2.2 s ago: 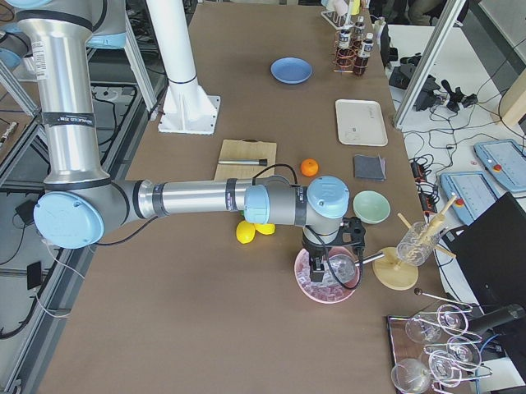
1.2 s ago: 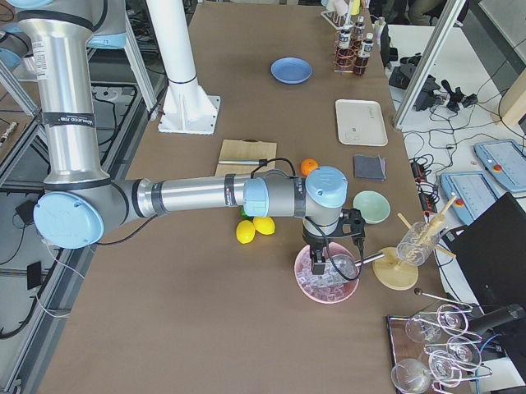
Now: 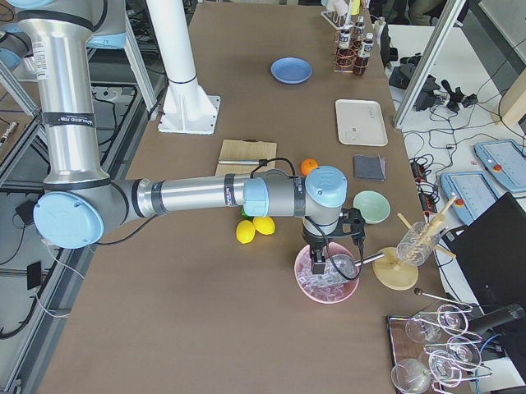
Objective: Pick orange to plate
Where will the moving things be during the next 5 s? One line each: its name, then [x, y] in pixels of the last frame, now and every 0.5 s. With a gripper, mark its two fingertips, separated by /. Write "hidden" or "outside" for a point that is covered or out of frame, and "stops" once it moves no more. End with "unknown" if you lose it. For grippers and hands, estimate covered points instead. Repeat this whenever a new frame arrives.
robot's left gripper: outside/[297, 1] outside outside outside outside/[295, 0] outside/[292, 1] outside/[295, 4] [293, 28]/[293, 30] [289, 47]/[288, 51] [289, 60]/[287, 64] [288, 64]/[287, 67]

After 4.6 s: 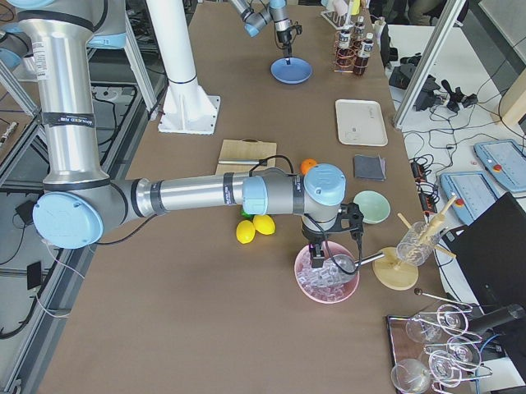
blue plate: [291, 71] [291, 71] [291, 72] [291, 72] [296, 83] [300, 94] [293, 103] [285, 112] [288, 118] stops
robot's left gripper: [289, 62]/[287, 66] [288, 64]/[287, 67] [288, 63]/[288, 63] [289, 63]/[289, 63] [296, 64]/[296, 65] [295, 80]/[295, 80] [287, 91]/[287, 91] [280, 99]/[280, 100] [283, 101]/[283, 101] [293, 90]/[294, 95] [302, 80]/[302, 87]
robot's right gripper: [311, 232]/[314, 262] [311, 232]/[314, 261] [311, 233]/[314, 262] [309, 234]/[312, 264] [309, 235]/[311, 264] [312, 220]/[316, 247] [324, 171]/[325, 193] [323, 149]/[323, 168] [320, 146]/[321, 165] [315, 141]/[317, 158] [313, 148]/[314, 164]

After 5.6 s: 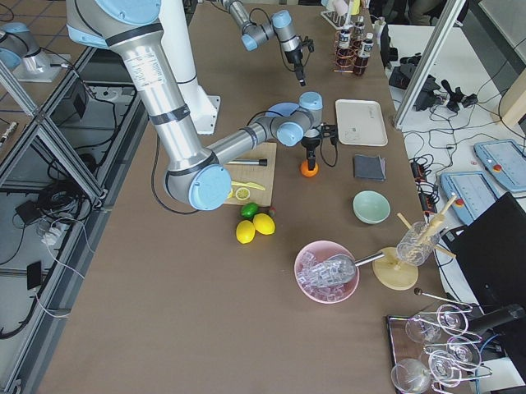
orange: [309, 167] [309, 167] [309, 167] [311, 160] [312, 153] [313, 145] [299, 130] [290, 121] [285, 119] stops
robot's left gripper: [302, 80]/[302, 87] [301, 80]/[301, 88] [301, 80]/[301, 88] [301, 80]/[301, 88] [301, 81]/[301, 88] [305, 77]/[305, 84] [315, 64]/[314, 72] [321, 52]/[319, 62] stops
robot's right gripper: [309, 155]/[311, 170] [313, 156]/[314, 171] [314, 157]/[315, 172] [311, 156]/[312, 171] [312, 157]/[313, 169] [317, 138]/[318, 150] [305, 120]/[305, 131] [290, 116]/[290, 126] [285, 116]/[285, 126] [285, 112]/[285, 123] [288, 112]/[288, 122]

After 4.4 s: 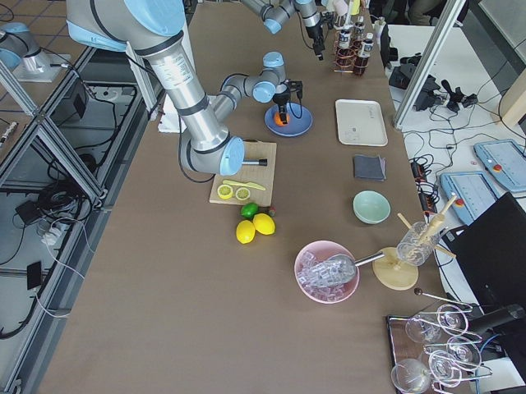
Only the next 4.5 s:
robot's left gripper: [321, 52]/[319, 61] [321, 52]/[319, 62] [321, 52]/[319, 62] [322, 52]/[320, 61] [321, 45]/[318, 54] [320, 22]/[315, 33] [311, 7]/[308, 17] outside outside/[299, 0] outside
robot's right gripper: [285, 113]/[285, 124] [287, 112]/[287, 122] [290, 112]/[290, 122] [293, 108]/[293, 121] [301, 102]/[301, 116] [315, 113]/[316, 127] [333, 153]/[339, 170] [332, 202]/[341, 226] [309, 239]/[313, 267] [299, 250]/[300, 279]

